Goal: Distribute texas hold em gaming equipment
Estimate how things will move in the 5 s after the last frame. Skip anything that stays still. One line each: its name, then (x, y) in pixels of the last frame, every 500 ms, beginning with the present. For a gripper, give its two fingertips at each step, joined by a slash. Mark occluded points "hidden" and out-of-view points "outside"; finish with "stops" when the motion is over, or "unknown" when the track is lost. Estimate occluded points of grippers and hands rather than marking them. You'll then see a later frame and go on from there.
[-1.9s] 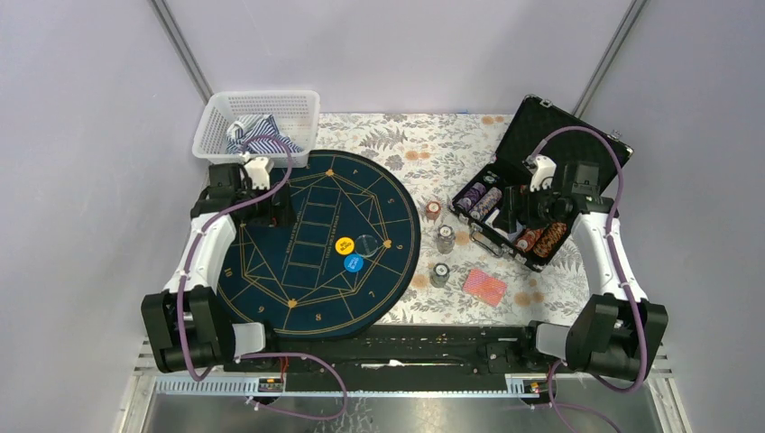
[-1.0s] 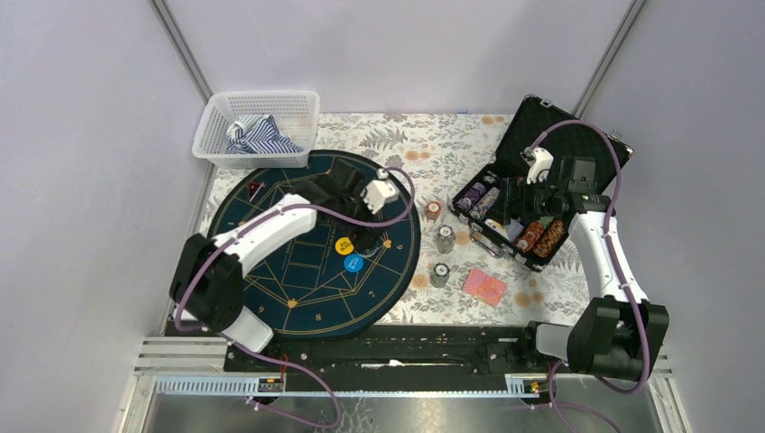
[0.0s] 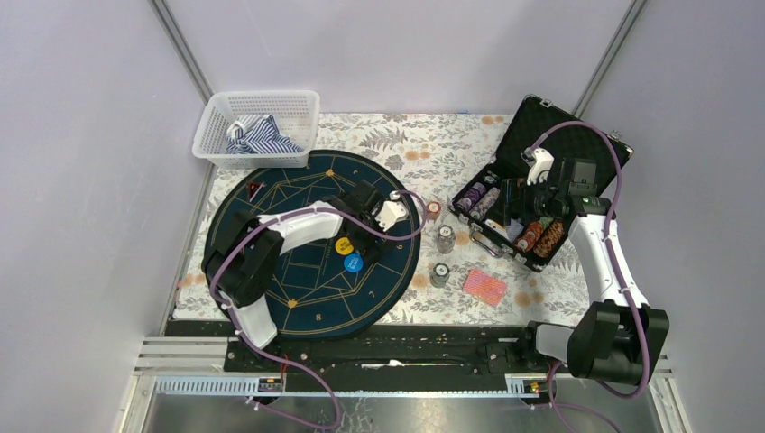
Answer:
clear round dealer button: hidden hidden hidden (351, 181) (353, 185) (365, 203) stops
left gripper: (359, 248)/(375, 257) (356, 238)/(373, 247) (347, 197)/(365, 204) (343, 179)/(361, 184) (344, 183)/(362, 189) (357, 200)/(374, 207) (354, 202)/(373, 211) (345, 212)/(367, 223) (332, 236)/(352, 247) (333, 255)/(344, 269) (347, 257)/(352, 273)

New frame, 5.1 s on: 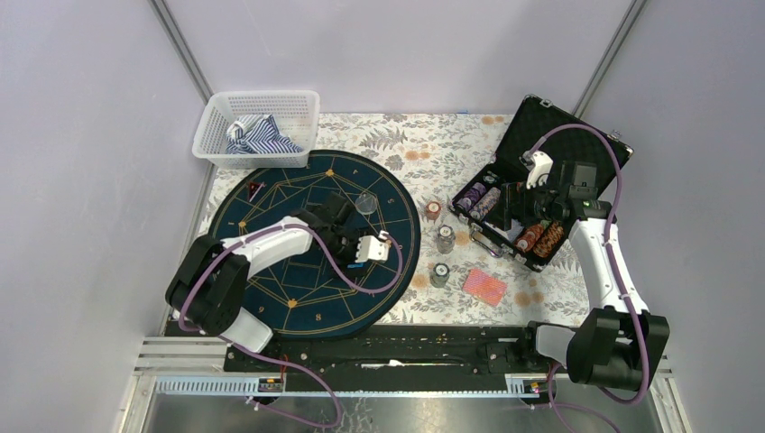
yellow big blind button: hidden hidden (342, 245) hidden (342, 245) hidden hidden hidden (293, 231) (266, 235) (244, 237)
left gripper: (351, 256)/(355, 272) (349, 261)/(352, 277) (347, 263)/(349, 282) (340, 252)/(349, 270) (329, 237)/(350, 246) (330, 239)/(349, 249) (332, 242)/(348, 251) (332, 243)/(348, 252) (307, 235)/(323, 243) (257, 232)/(274, 238) (234, 235)/(252, 240)

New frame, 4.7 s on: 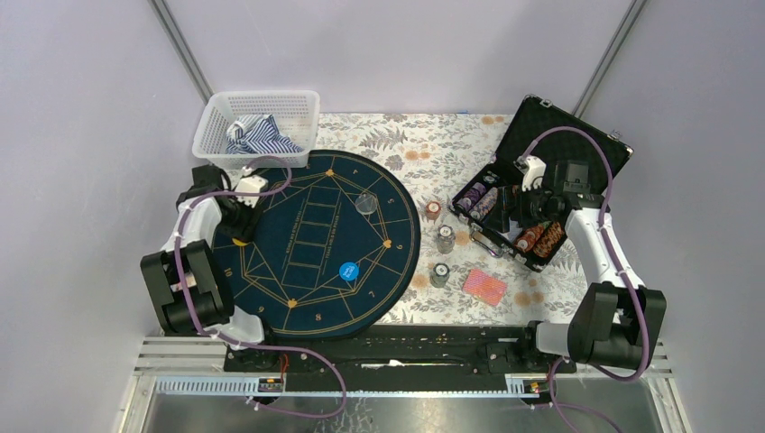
yellow big blind button: (241, 238) (246, 236) (250, 235) (254, 233) (255, 254) (255, 256) (255, 257) (255, 257) hidden hidden (255, 257)
left gripper: (232, 236)/(250, 240) (236, 234)/(254, 239) (241, 232)/(259, 238) (245, 231)/(263, 237) (245, 252)/(263, 258) (239, 231)/(259, 238) (233, 209)/(254, 217) (250, 192)/(273, 200) (315, 189)/(337, 198) (381, 187)/(401, 196) (415, 206)/(433, 214)
right gripper: (501, 227)/(525, 228) (501, 227)/(525, 228) (501, 227)/(525, 228) (501, 227)/(525, 228) (502, 223)/(526, 224) (503, 211)/(528, 214) (505, 199)/(530, 204) (502, 197)/(528, 202) (493, 215)/(519, 219) (484, 234)/(510, 237) (504, 226)/(528, 231)

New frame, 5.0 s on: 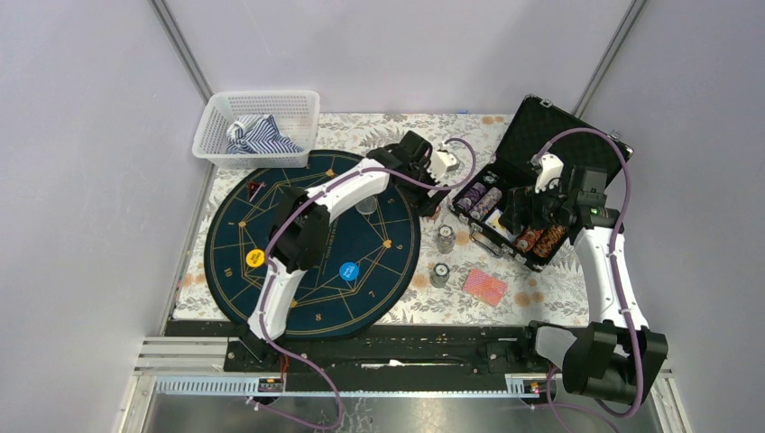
small stack of red poker chips: (433, 208) hidden hidden hidden hidden hidden hidden (319, 220) stops
small stack of red poker chips: (432, 211) hidden hidden hidden hidden hidden hidden (320, 224) stops
left gripper: (417, 208)/(435, 215) (423, 211)/(437, 218) (424, 212)/(439, 218) (424, 212)/(439, 218) (366, 214)/(381, 218) (311, 218)/(326, 222) (309, 225)/(329, 230) (315, 205)/(335, 211) (357, 207)/(375, 213) (402, 211)/(417, 218) (413, 204)/(427, 211)

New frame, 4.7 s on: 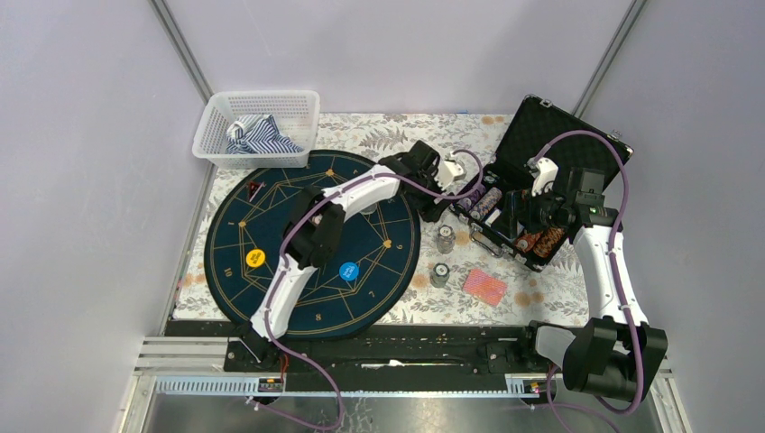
left gripper: (423, 213)/(438, 220) (404, 196)/(418, 202) (385, 179)/(399, 184) (378, 181)/(392, 186) (376, 185)/(390, 190) (361, 173)/(380, 181) (328, 193)/(349, 201) (310, 219)/(330, 225) (311, 221)/(329, 226) (312, 220)/(327, 225) (330, 239)/(345, 244)

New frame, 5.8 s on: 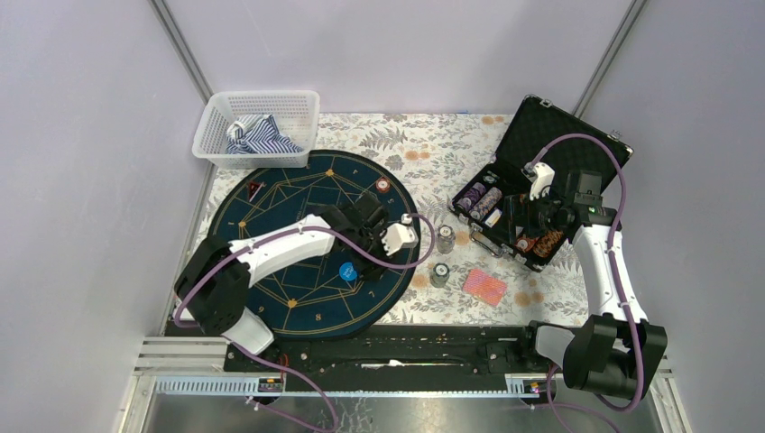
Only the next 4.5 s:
left gripper: (363, 273)/(378, 280) (371, 273)/(386, 281) (357, 256)/(375, 265) (310, 227)/(332, 233) (311, 227)/(331, 233) (312, 224)/(328, 229) (276, 220)/(291, 223) (233, 227)/(248, 228) (214, 254)/(230, 255) (219, 282)/(233, 283)

